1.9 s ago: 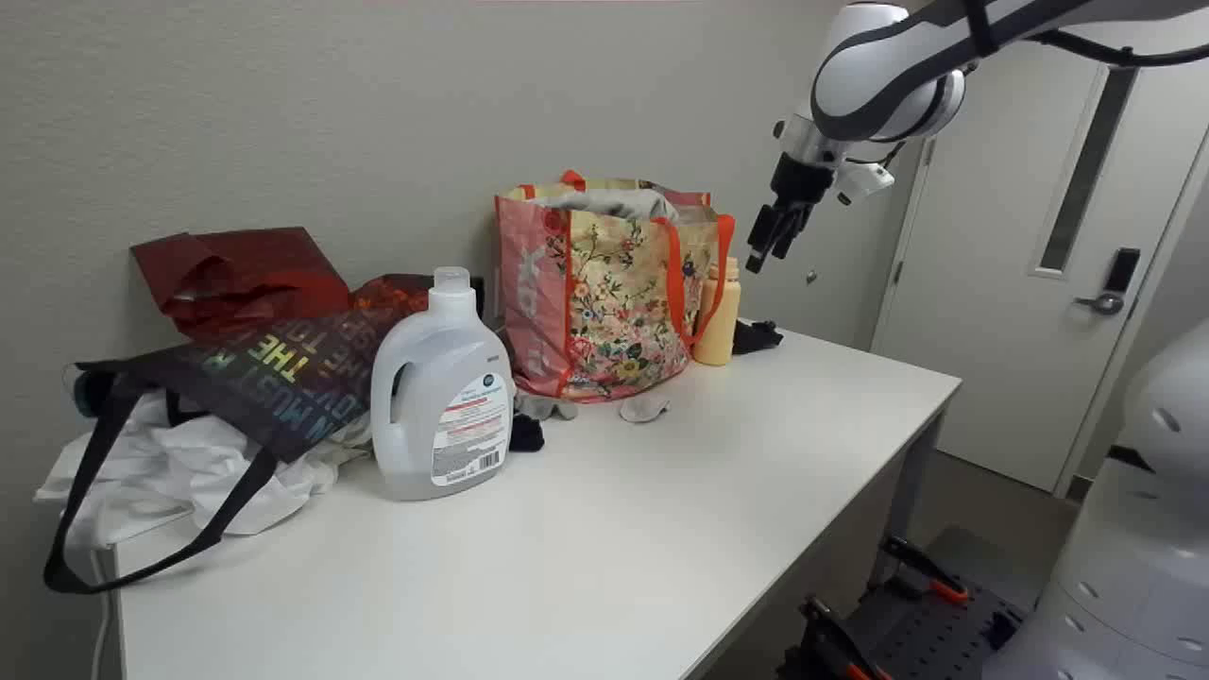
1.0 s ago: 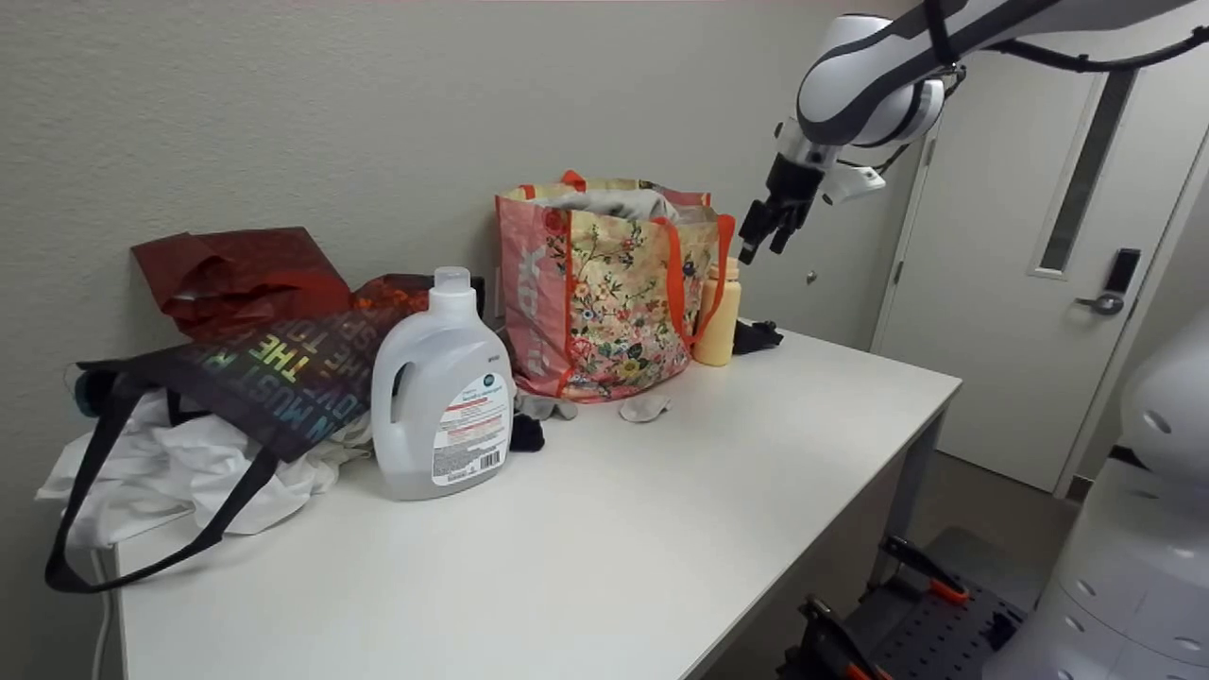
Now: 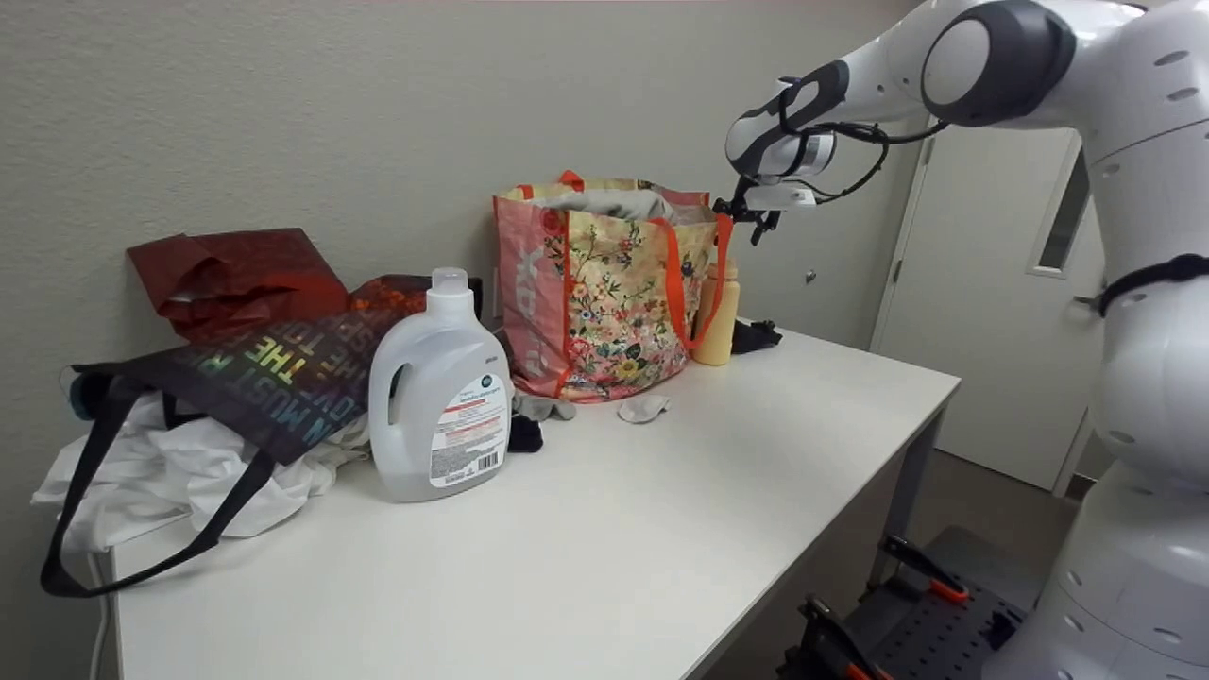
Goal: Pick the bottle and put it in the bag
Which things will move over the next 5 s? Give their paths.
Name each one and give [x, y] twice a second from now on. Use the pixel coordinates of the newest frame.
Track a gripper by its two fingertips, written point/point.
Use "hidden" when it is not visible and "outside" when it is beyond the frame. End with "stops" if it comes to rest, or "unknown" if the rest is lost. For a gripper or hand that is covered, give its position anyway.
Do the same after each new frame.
gripper: [752, 244]/[717, 244] [751, 250]/[716, 249] [753, 259]/[718, 257] [746, 262]/[711, 257] [737, 271]/[712, 268] [733, 268]/[717, 266] [726, 261]/[719, 260] [725, 235]/[719, 234] [742, 240]/[716, 236] [748, 256]/[713, 252] [747, 267]/[712, 264]

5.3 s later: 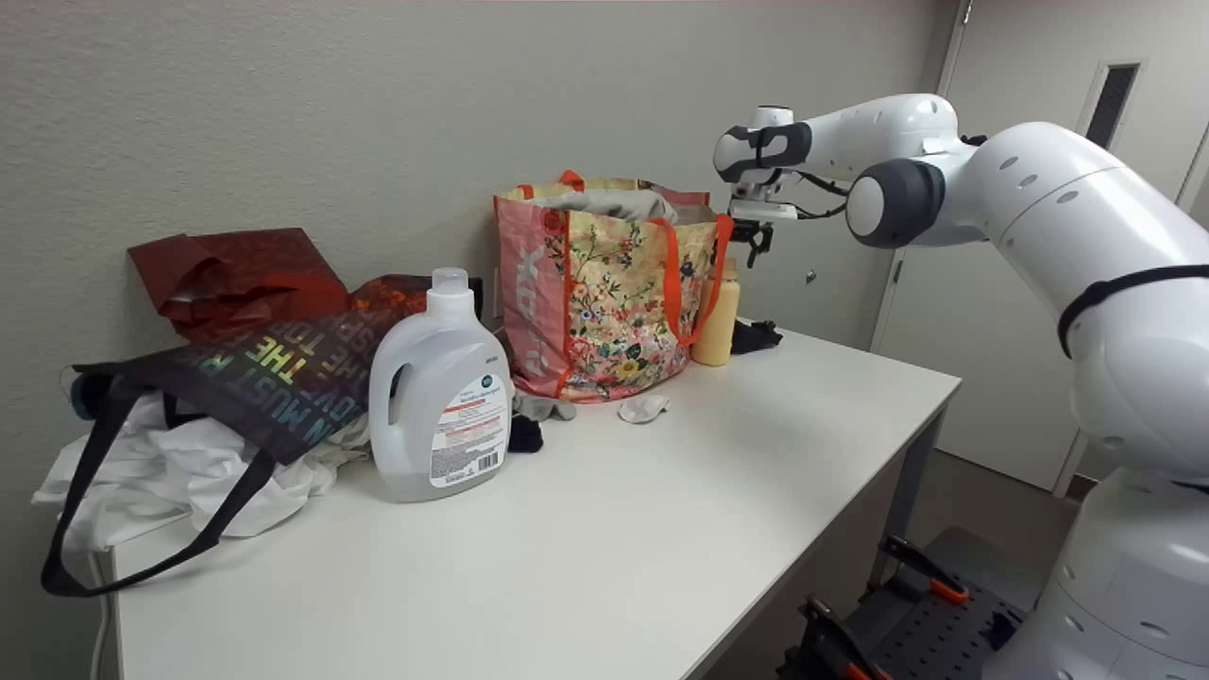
yellow water bottle: [716, 312] [717, 312] [718, 312] [721, 294] [737, 238] [733, 163] [705, 98] [656, 100] [609, 139] [599, 165] [595, 185]
gripper: [747, 268]/[713, 265] [737, 267]/[719, 266] [735, 267]/[718, 266] [735, 249]/[717, 248] [752, 190]/[734, 189] [758, 108]/[737, 106] [736, 29]/[714, 23] [690, 31]/[669, 22] [640, 83]/[620, 74] [619, 114]/[600, 105] [629, 135]/[610, 127]

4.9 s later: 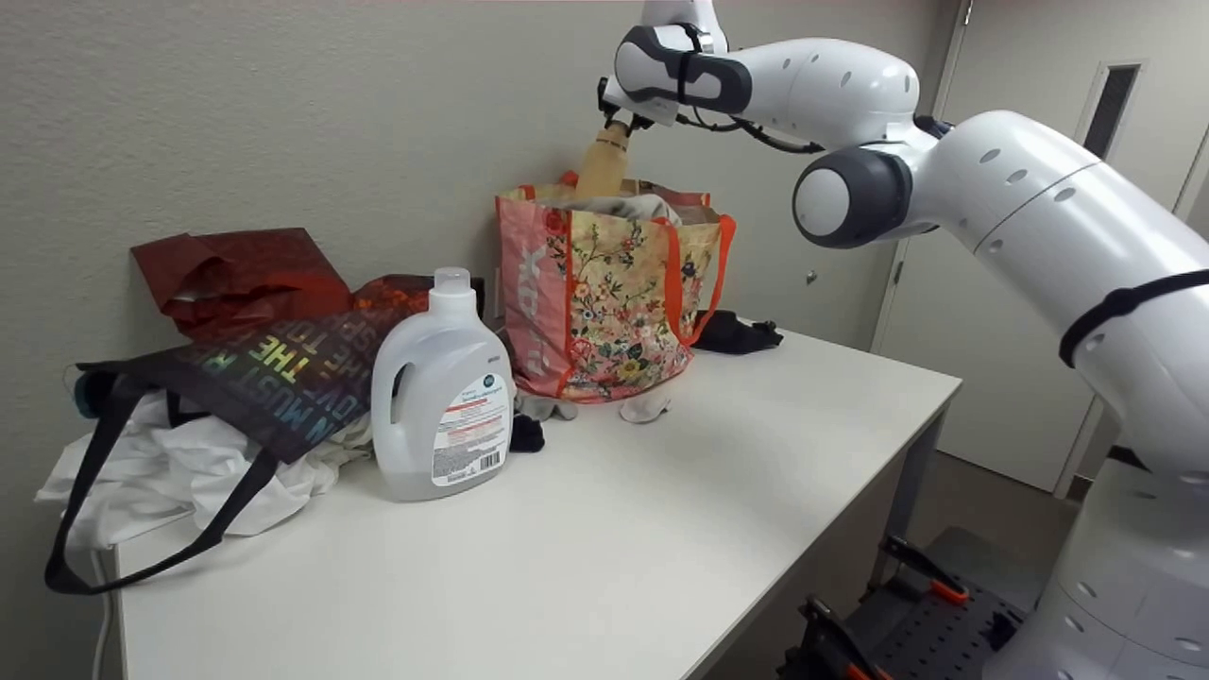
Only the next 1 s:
gripper: [626, 132]/[607, 125] [653, 139]/[616, 127] [654, 127]/[615, 115]

